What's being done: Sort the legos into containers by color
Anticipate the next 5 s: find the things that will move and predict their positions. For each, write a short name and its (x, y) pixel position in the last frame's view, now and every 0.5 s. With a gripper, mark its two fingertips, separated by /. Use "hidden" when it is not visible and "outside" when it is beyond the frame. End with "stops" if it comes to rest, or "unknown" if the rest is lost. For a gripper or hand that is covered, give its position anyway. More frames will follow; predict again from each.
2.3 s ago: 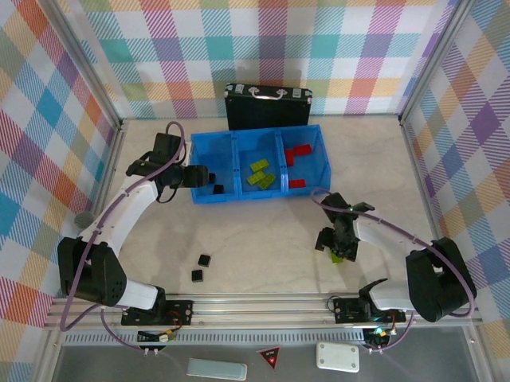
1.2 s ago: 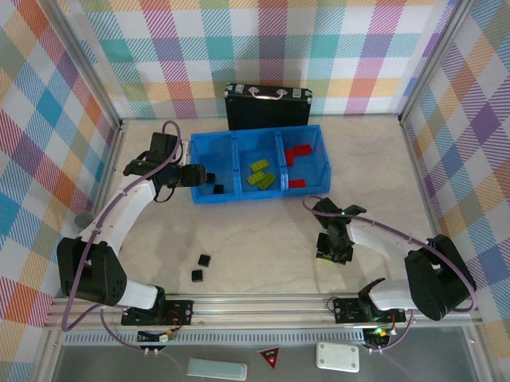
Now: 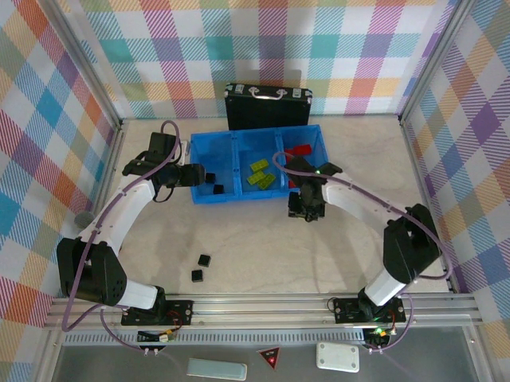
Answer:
robot's left gripper: (181, 176)/(199, 175) (180, 175)/(198, 174) (180, 175)/(198, 174) (181, 176)/(199, 175) (182, 178)/(200, 177) (182, 179)/(200, 178) (183, 181)/(200, 179) (187, 189)/(205, 187) (189, 216)/(208, 213) (194, 242)/(213, 241) (193, 255)/(212, 253)
robot's right gripper: (295, 216)/(305, 217) (269, 188)/(278, 188) (253, 168)/(260, 167) (245, 162)/(253, 161) (244, 162)/(252, 161) (243, 162)/(253, 161) (243, 161)/(254, 160) (249, 172)/(261, 171) (261, 186)/(273, 185) (270, 198)/(283, 197) (273, 203)/(285, 202)

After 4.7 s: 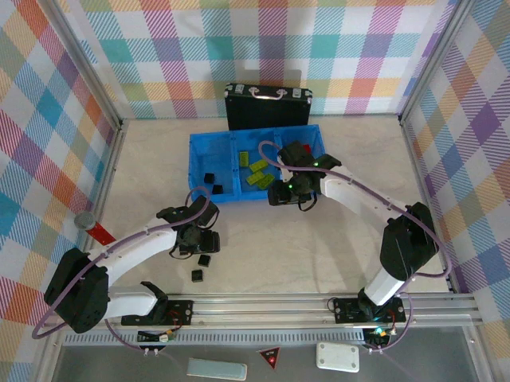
black lego brick: (204, 260) (204, 260) (204, 260) hidden hidden hidden hidden hidden hidden (220, 171) (219, 174)
robot's left gripper: (194, 248)/(213, 247) (195, 256)/(213, 255) (200, 259)/(217, 259) (204, 260)/(217, 260) (205, 259)/(216, 260) (206, 259)/(216, 260) (208, 253)/(217, 253) (215, 230)/(224, 231) (212, 198)/(221, 198) (212, 173)/(220, 172) (215, 175)/(223, 174)
robot's right gripper: (272, 201)/(285, 200) (272, 204)/(285, 203) (273, 205)/(286, 204) (275, 205)/(287, 204) (276, 206)/(289, 205) (278, 206)/(291, 204) (281, 206)/(294, 204) (296, 217)/(309, 216) (306, 226)/(320, 226) (313, 233)/(327, 233) (315, 233)/(330, 234)

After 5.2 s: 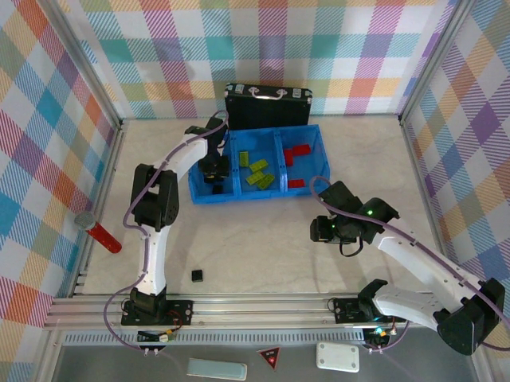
robot's left gripper: (214, 176)/(222, 176) (212, 174)/(221, 174) (211, 175)/(221, 176) (209, 174)/(219, 174) (201, 187)/(212, 187) (197, 212)/(208, 211) (193, 243)/(205, 242) (187, 262)/(200, 260) (190, 274)/(203, 271) (193, 276)/(204, 275) (195, 273)/(205, 272)
robot's right gripper: (315, 234)/(330, 235) (316, 234)/(330, 235) (315, 231)/(329, 232) (312, 231)/(327, 231) (305, 227)/(319, 227) (296, 222)/(309, 221) (292, 224)/(305, 223) (291, 225)/(304, 224) stops

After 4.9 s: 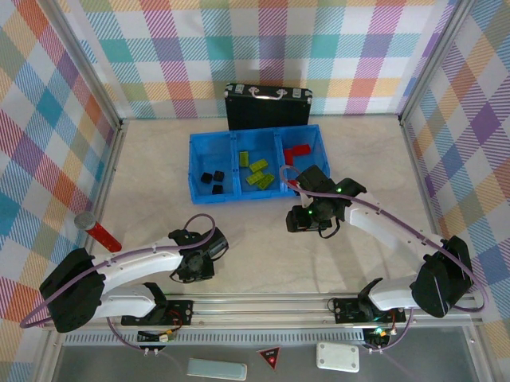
robot's left gripper: (193, 275)/(204, 274) (202, 258)/(212, 258) (212, 228)/(222, 229) (214, 193)/(223, 193) (213, 171)/(222, 170) (214, 161)/(222, 160) (209, 160)/(218, 159) (208, 160)/(219, 159) (198, 145)/(210, 143) (177, 172)/(191, 170) (157, 206)/(183, 202)
robot's right gripper: (291, 228)/(304, 227) (294, 227)/(307, 226) (306, 233)/(319, 233) (314, 237)/(328, 238) (319, 240)/(334, 240) (322, 240)/(337, 241) (323, 241)/(338, 242) (324, 240)/(339, 241) (324, 231)/(343, 232) (333, 211)/(360, 214) (341, 204)/(371, 209)

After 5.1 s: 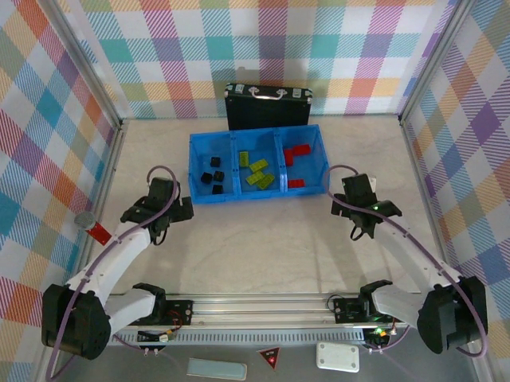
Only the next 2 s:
robot's left gripper: (153, 210)/(183, 205) (152, 203)/(181, 199) (159, 190)/(187, 188) (161, 188)/(188, 186) (163, 188)/(189, 187)
robot's right gripper: (343, 203)/(373, 208) (342, 201)/(370, 203) (340, 185)/(368, 186) stops

